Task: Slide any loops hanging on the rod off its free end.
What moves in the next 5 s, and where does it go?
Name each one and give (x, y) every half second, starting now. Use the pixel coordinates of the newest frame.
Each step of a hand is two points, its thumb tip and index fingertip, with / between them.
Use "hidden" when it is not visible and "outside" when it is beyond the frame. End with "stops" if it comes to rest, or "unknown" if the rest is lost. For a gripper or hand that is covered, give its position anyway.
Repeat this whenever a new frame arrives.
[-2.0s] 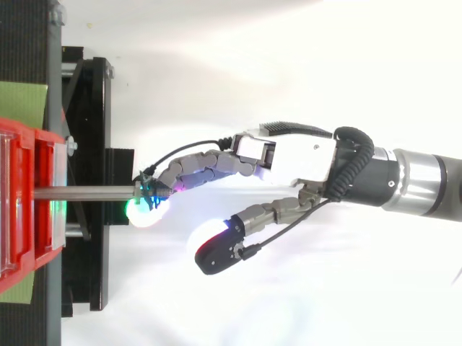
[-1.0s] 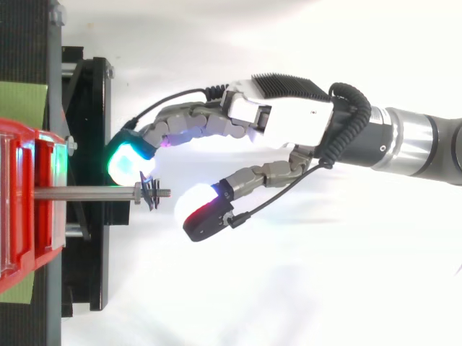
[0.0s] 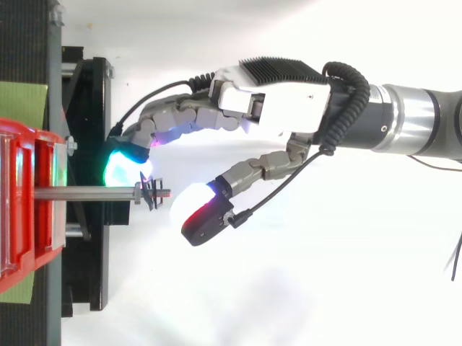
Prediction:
black rectangular loop: (147, 192) (147, 192) (147, 191) (147, 195) (147, 196) (147, 196) (146, 201) (144, 207) (151, 213) (191, 214) (222, 187)
black rectangular loop: (154, 194) (154, 194) (153, 194) (154, 197) (153, 198) (152, 197) (152, 202) (151, 208) (158, 215) (197, 216) (228, 188)
black rectangular loop: (160, 192) (158, 192) (157, 192) (160, 195) (159, 196) (158, 196) (157, 201) (157, 208) (165, 214) (205, 213) (237, 183)
five-fingered robot hand: (178, 226)/(121, 190) (167, 216)/(123, 191) (164, 214)/(125, 192) (164, 220)/(132, 205) (161, 216)/(138, 209) (160, 214)/(137, 209) (162, 219)/(140, 214) (166, 225)/(143, 221) (175, 232)/(153, 228) (210, 236)/(188, 229) (242, 214)/(221, 208)

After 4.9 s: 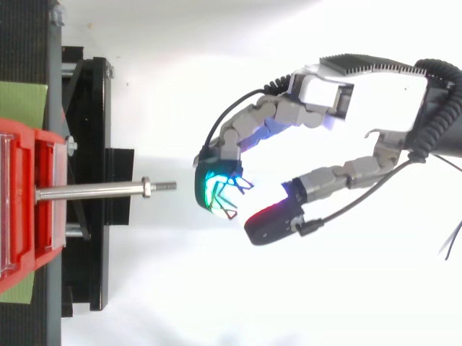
black rectangular loop: (223, 197) (218, 147) (225, 162) (225, 169) (220, 168) (227, 170) (226, 174) (226, 178) (221, 180) (218, 178) (220, 184)
black rectangular loop: (229, 198) (225, 149) (228, 165) (228, 173) (228, 171) (237, 174) (235, 179) (235, 181) (231, 183) (228, 185) (227, 187)
black rectangular loop: (238, 194) (237, 138) (238, 154) (238, 163) (240, 164) (246, 167) (244, 171) (243, 177) (239, 183) (237, 187) (234, 190)
five-fingered robot hand: (243, 223)/(222, 215) (241, 174)/(219, 179) (240, 188)/(218, 189) (238, 194)/(218, 195) (238, 188)/(223, 197) (243, 188)/(230, 198) (243, 193)/(228, 201) (240, 184)/(226, 204) (239, 204)/(216, 205) (232, 187)/(213, 203) (230, 201)/(209, 204)

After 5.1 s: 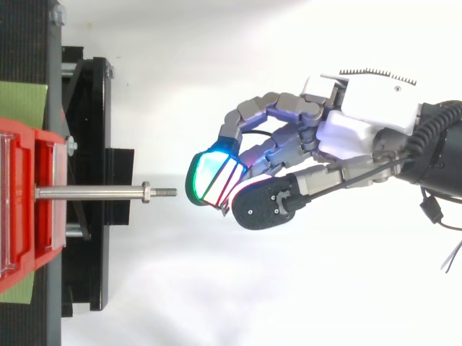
black rectangular loop: (220, 185) (224, 244) (238, 276) stops
black rectangular loop: (227, 187) (222, 184) (222, 181) (222, 180) (223, 180) (224, 185) (238, 230) (241, 241) stops
black rectangular loop: (234, 190) (232, 189) (231, 187) (232, 187) (231, 186) (229, 189) (222, 190) (218, 188) (214, 184) (217, 184) (227, 178)
five-fingered robot hand: (230, 205)/(209, 204) (230, 192)/(208, 204) (229, 186)/(210, 202) (234, 171)/(212, 202) (230, 182)/(211, 199) (234, 202)/(209, 203) (232, 177)/(208, 202) (227, 175)/(206, 197) (222, 181)/(201, 187) (222, 181)/(204, 189) (228, 168)/(213, 186)

